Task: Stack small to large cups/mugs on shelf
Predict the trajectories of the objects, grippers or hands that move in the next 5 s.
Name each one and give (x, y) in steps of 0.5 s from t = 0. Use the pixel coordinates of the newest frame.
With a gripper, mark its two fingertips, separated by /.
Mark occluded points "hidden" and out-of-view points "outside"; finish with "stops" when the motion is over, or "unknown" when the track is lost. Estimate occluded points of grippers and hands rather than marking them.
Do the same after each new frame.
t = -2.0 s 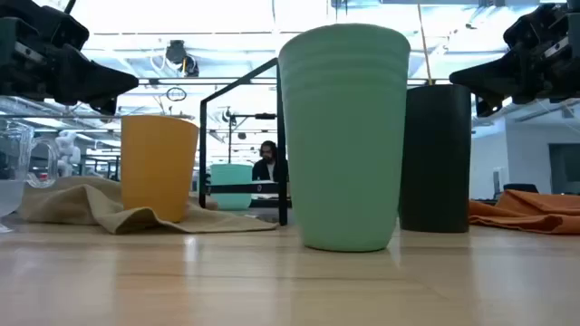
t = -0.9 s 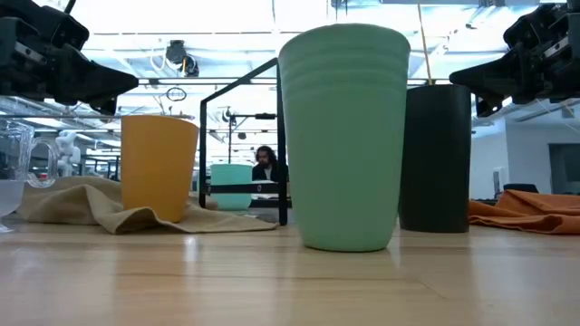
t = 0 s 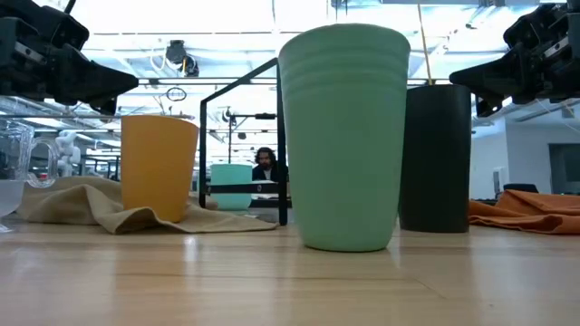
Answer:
robot's right gripper: (453, 94)/(453, 94) (453, 94)/(453, 94) (453, 94)/(453, 94) (453, 94)/(453, 94) (453, 94)/(453, 94) (453, 94)/(453, 94) (452, 83)/(452, 83) (452, 82)/(452, 82) (451, 82)/(451, 82) (453, 81)/(446, 91) (454, 69)/(438, 96)

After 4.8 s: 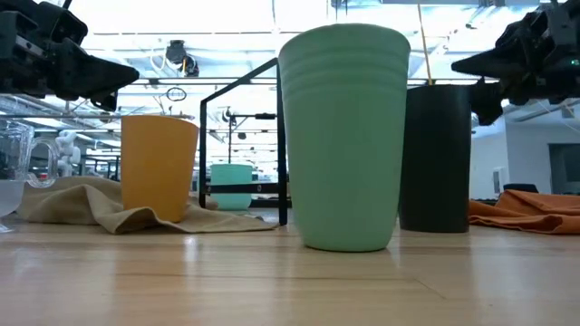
robot's right gripper: (453, 83)/(439, 105) (454, 44)/(438, 73) (431, 41)/(419, 65) (423, 43)/(410, 69) (439, 33)/(418, 68) (437, 70)/(417, 98) (435, 92)/(414, 113) (433, 103)/(412, 121) (423, 98)/(405, 116) (421, 99)/(405, 116) (421, 123)/(404, 136)

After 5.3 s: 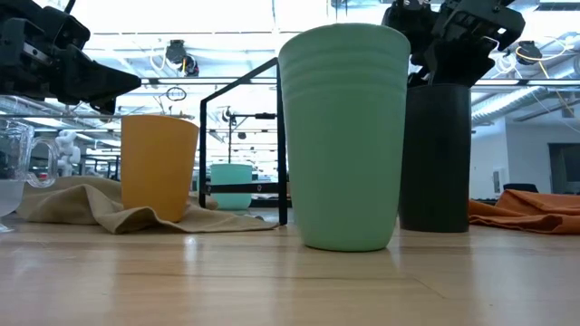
black cup: (435, 158) (441, 155) (421, 119) (392, 75) (369, 47) (354, 46) (347, 35) (342, 19) (336, 3) (339, 0) (351, 20)
robot's right gripper: (421, 123)/(405, 135) (413, 128)/(412, 129) (400, 127)/(400, 128) (387, 65)/(387, 65) (374, 25)/(374, 25) (368, 25)/(368, 25) (377, 16)/(377, 16) (378, 11)/(378, 11) outside outside (378, 5)/(378, 5)

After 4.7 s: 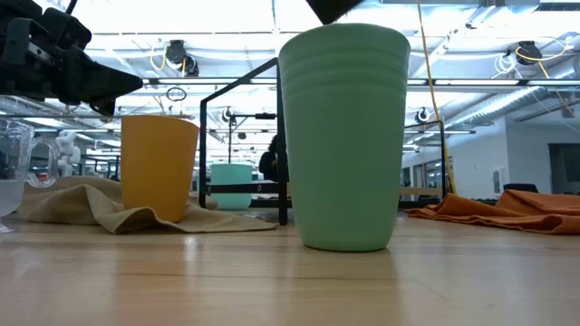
black cup: (341, 0) (358, 34) (370, 65) hidden hidden hidden hidden hidden hidden hidden hidden
robot's right gripper: outside (378, 8)/(378, 8) (376, 64)/(376, 64) (364, 73)/(364, 73) (366, 102)/(366, 102) (362, 110)/(362, 110) (359, 128)/(359, 128) (361, 132)/(361, 132) stops

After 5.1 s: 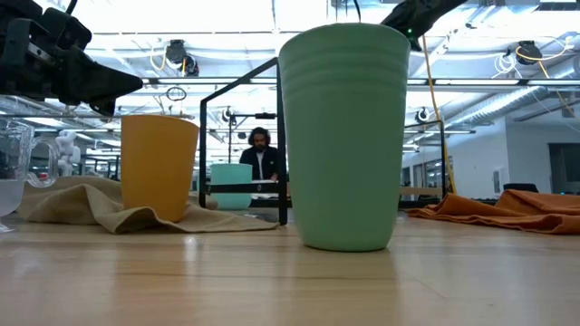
robot's right gripper: (360, 135)/(360, 135) (362, 137)/(362, 137) (361, 137)/(362, 137) (360, 137)/(362, 137) (358, 136)/(359, 137) (356, 129)/(357, 129) (351, 89)/(353, 90) (352, 2)/(353, 5) outside outside outside

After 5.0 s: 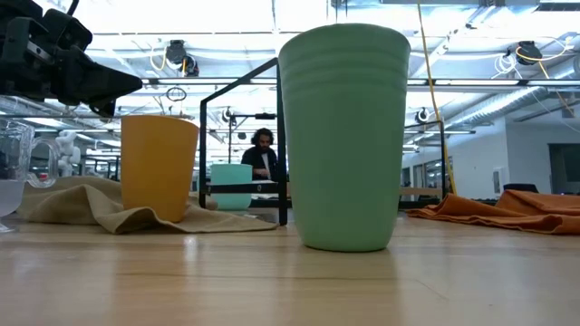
robot's right gripper: outside outside outside outside outside outside outside outside outside outside (392, 9)/(371, 31)

